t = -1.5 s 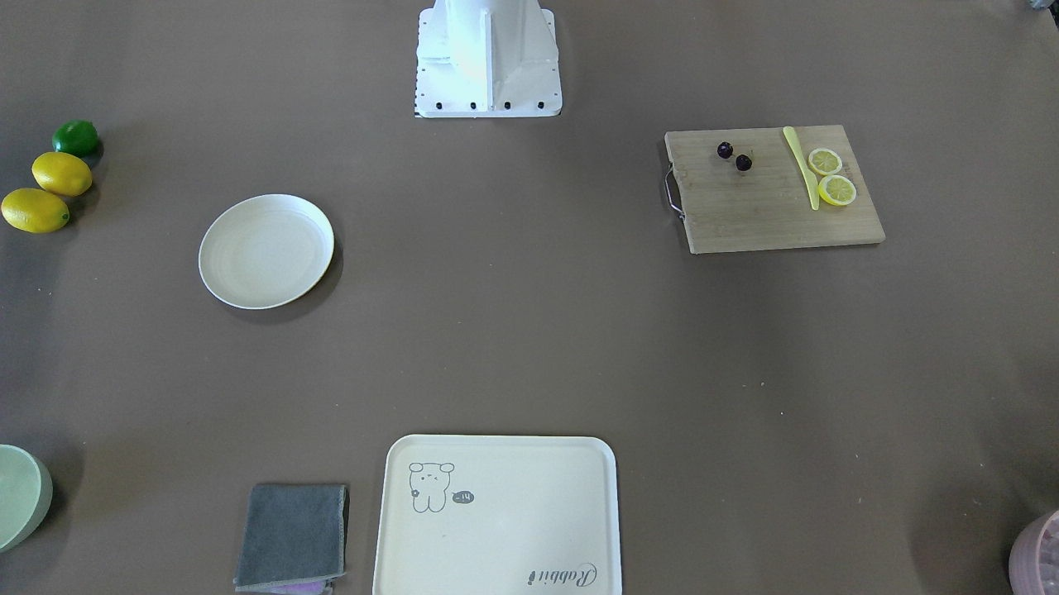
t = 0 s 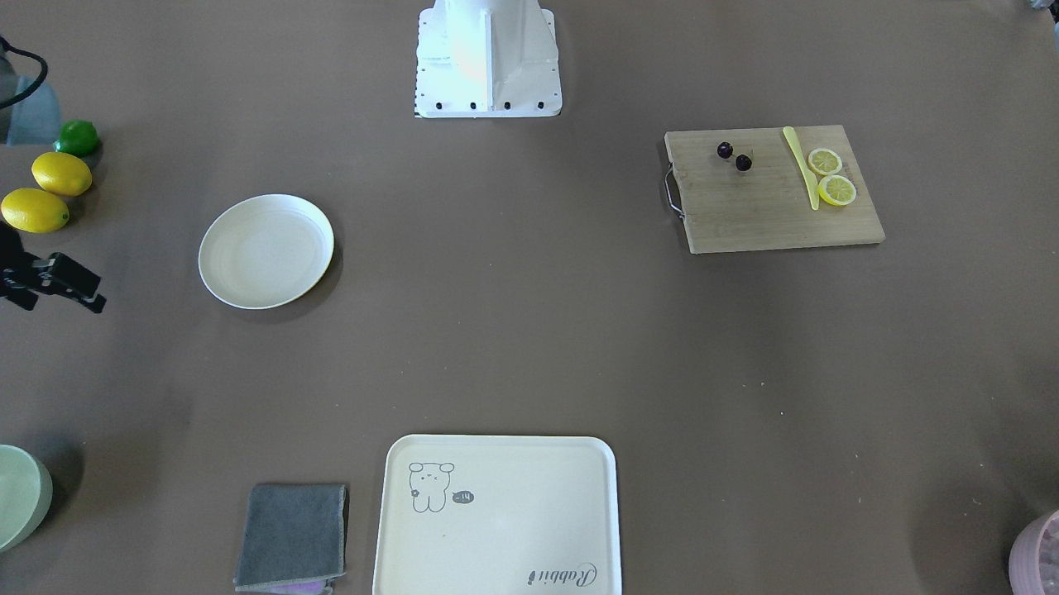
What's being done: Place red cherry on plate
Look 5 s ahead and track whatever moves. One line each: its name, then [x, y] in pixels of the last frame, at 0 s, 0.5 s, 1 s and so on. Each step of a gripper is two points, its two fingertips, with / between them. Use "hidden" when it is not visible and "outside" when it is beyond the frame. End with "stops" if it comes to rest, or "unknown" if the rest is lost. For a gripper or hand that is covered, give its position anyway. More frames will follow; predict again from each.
round cream plate: [266, 251] [268, 251] [270, 251] [276, 253] [295, 259] [315, 266] [351, 273] [404, 279] [457, 286] [485, 290] [487, 292]
robot's left gripper: outside outside/[1048, 236] outside/[1047, 236] outside/[1048, 236] outside/[1047, 233] outside/[1042, 232] [988, 205]/[928, 205] [820, 192]/[774, 204] [773, 175]/[733, 193] [769, 161]/[734, 180] [763, 155]/[728, 173]
robot's right gripper: [99, 307]/[37, 305] [211, 275]/[158, 275] [240, 263]/[194, 265] [233, 261]/[204, 263] [225, 262]/[200, 264] [232, 261]/[225, 261] [316, 263]/[313, 263] [401, 272]/[399, 272] [425, 276]/[423, 276] [437, 280]/[423, 279] [453, 276]/[408, 275]

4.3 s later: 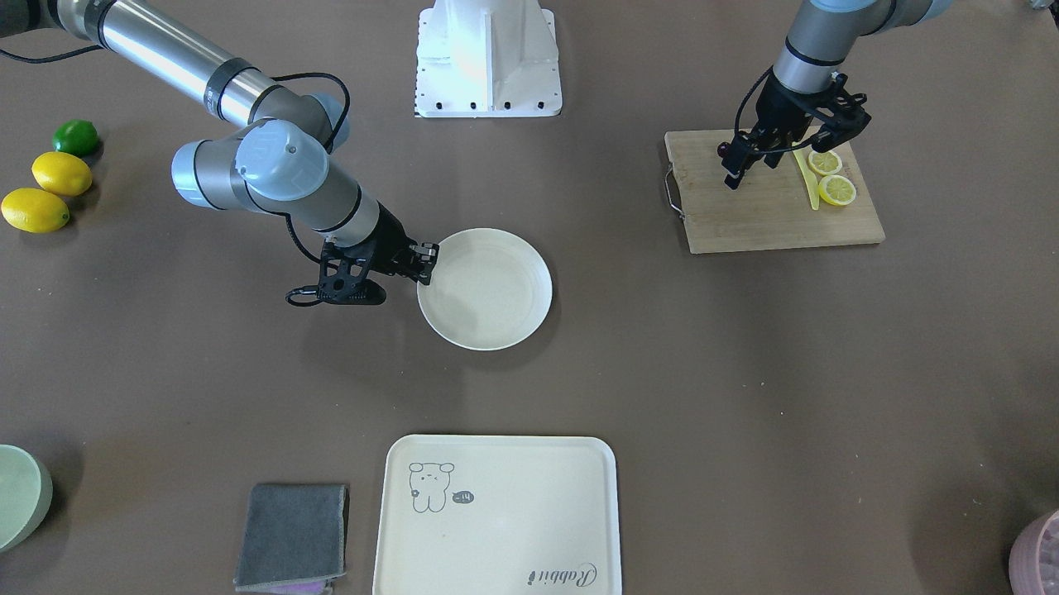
pair of dark red cherries: [735, 157] [735, 157] [735, 157] [733, 156] [731, 155] [729, 154] [690, 161] [602, 196] [545, 236] [525, 271] [505, 306]
robot's left gripper: [768, 167]/[731, 186] [765, 157]/[730, 176] [764, 153]/[730, 171] [756, 156]/[731, 170] [753, 159]/[731, 172] [743, 164]/[737, 167] [710, 160]/[705, 162] [616, 197]/[611, 199] [544, 254]/[538, 257] [514, 282]/[505, 286] [516, 270]/[486, 283]
robot's right gripper: [427, 278]/[424, 278] [449, 278]/[415, 277] [453, 275]/[404, 274] [448, 276]/[399, 275] [443, 278]/[394, 277] [419, 265]/[370, 265] [378, 258]/[329, 257] [307, 237]/[261, 234] [274, 235]/[230, 229] [256, 232]/[212, 225] [245, 234]/[202, 227]

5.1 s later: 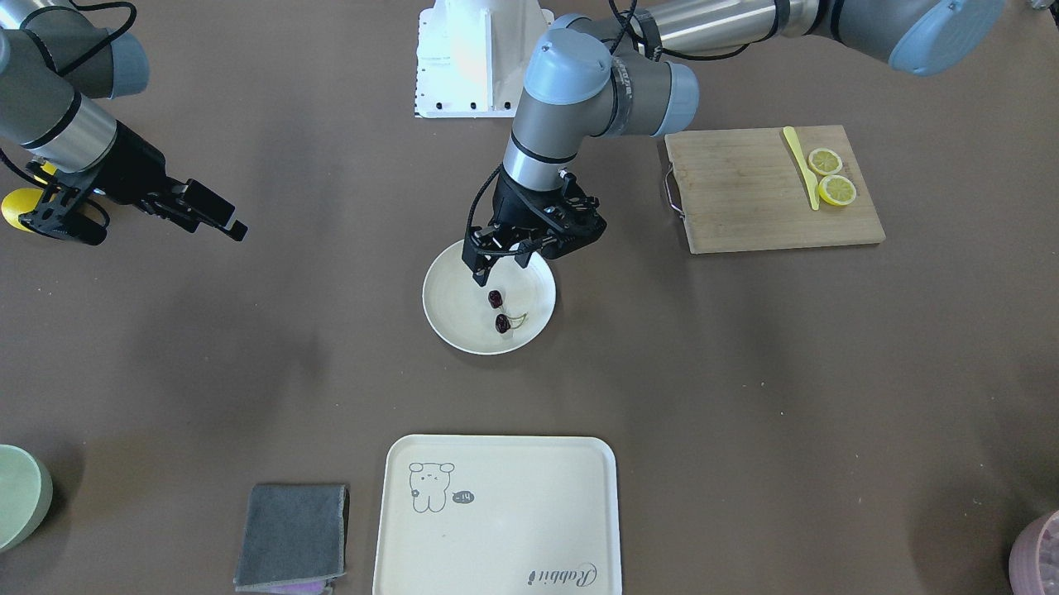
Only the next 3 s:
robot's left gripper: [519, 267]/[484, 281] [609, 267]/[552, 280] [816, 297]/[742, 293] outside/[976, 283] outside outside outside
robot's right gripper: [242, 235]/[199, 228] [189, 246]/[144, 242] [89, 253]/[34, 254] outside outside outside outside

